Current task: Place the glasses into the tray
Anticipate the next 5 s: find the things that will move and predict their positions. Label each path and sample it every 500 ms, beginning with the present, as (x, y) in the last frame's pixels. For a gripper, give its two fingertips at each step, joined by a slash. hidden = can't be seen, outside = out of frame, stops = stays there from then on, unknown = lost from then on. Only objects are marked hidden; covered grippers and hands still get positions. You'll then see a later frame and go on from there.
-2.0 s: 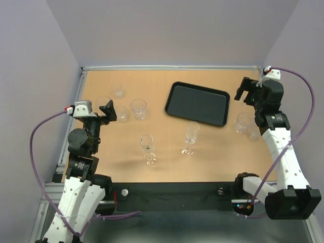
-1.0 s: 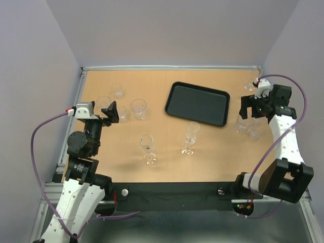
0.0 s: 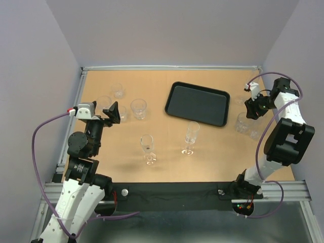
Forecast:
clear glass tumbler: (243, 123) (243, 123) (241, 124) (234, 115) (209, 101) (185, 88) (180, 84) (181, 86) stops
robot's right gripper: (247, 117)/(252, 112) (246, 117)/(248, 114) (246, 117)/(246, 117) (241, 110)/(241, 110) (210, 91)/(210, 91) (185, 80)/(185, 80) (190, 78)/(190, 78) (189, 82)/(190, 82) (183, 82)/(193, 81) (186, 90)/(199, 82) (200, 107)/(210, 97)

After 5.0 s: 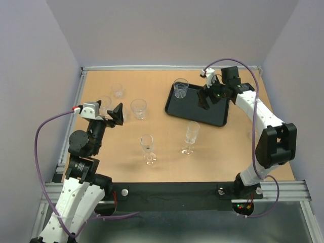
robot's left gripper: (102, 100)/(122, 103) (112, 99)/(131, 106) (119, 106)/(135, 112) (123, 110)/(138, 116) (132, 124)/(145, 129) (135, 132)/(147, 137) (136, 136)/(150, 141) (139, 136)/(153, 142) (141, 136)/(156, 142) (142, 137)/(157, 144) (142, 140)/(154, 144)
robot's right gripper: (198, 106)/(208, 95) (208, 118)/(217, 108) (207, 120)/(216, 110) stops

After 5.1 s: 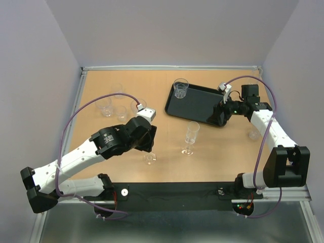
clear stemmed wine glass: (148, 149) (151, 144) (156, 133) (161, 119) (165, 107) (170, 98) (172, 93) (176, 88) stops
robot's left gripper: (141, 139)/(153, 144) (142, 135)/(154, 140) (150, 122)/(163, 127) (155, 111)/(167, 116) (159, 100)/(171, 105) (164, 91)/(176, 96) (167, 86)/(178, 90) (171, 81)/(182, 85) (174, 78)/(185, 82) stops

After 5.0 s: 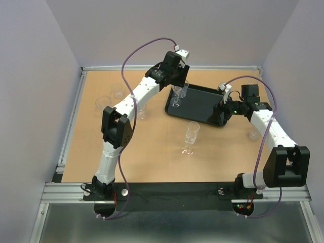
robot's left gripper: (174, 79)/(184, 82) (174, 79)/(185, 82) (173, 75)/(188, 80) (164, 61)/(182, 68) (136, 75)/(155, 81) (118, 96)/(138, 100) (112, 97)/(132, 100) stops
robot's right gripper: (207, 120)/(215, 110) (207, 120)/(215, 110) (207, 120)/(215, 110) (207, 120)/(216, 110) (210, 121)/(218, 109) (213, 121)/(220, 107) (214, 125)/(219, 108) (213, 132)/(215, 114) (206, 134)/(205, 116) (197, 139)/(192, 121) (193, 141)/(187, 124)

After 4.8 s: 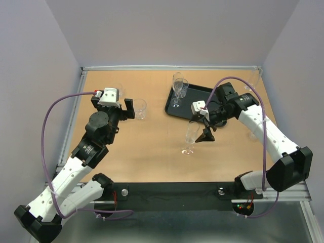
clear champagne flute: (191, 138) (191, 138) (191, 137) (193, 127) (198, 107) (199, 90) (195, 83) (194, 80) stops
robot's right gripper: (194, 141)/(189, 123) (192, 141)/(186, 125) (190, 138)/(187, 128) (193, 124)/(191, 114) (195, 102)/(197, 94) (196, 82)/(200, 75) (192, 75)/(198, 69) (191, 71)/(197, 66) (189, 70)/(198, 62) (190, 70)/(201, 60) (196, 67)/(209, 55)

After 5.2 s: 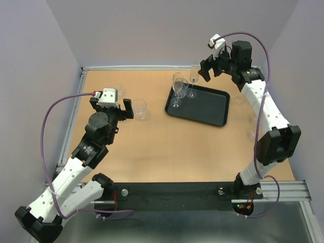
tall clear stemmed glass: (250, 85) (250, 85) (250, 85) (250, 85) (250, 85) (250, 85) (250, 85) (250, 85) (251, 82) (245, 77) (226, 76)
robot's right gripper: (199, 72)/(212, 59) (210, 77)/(225, 64) (228, 81)/(245, 74) (243, 85)/(262, 85) (247, 82)/(264, 87) (248, 74)/(265, 79) (249, 72)/(264, 76) (252, 71)/(262, 74) (254, 68)/(264, 70) (244, 61)/(254, 63) (226, 63)/(236, 63)

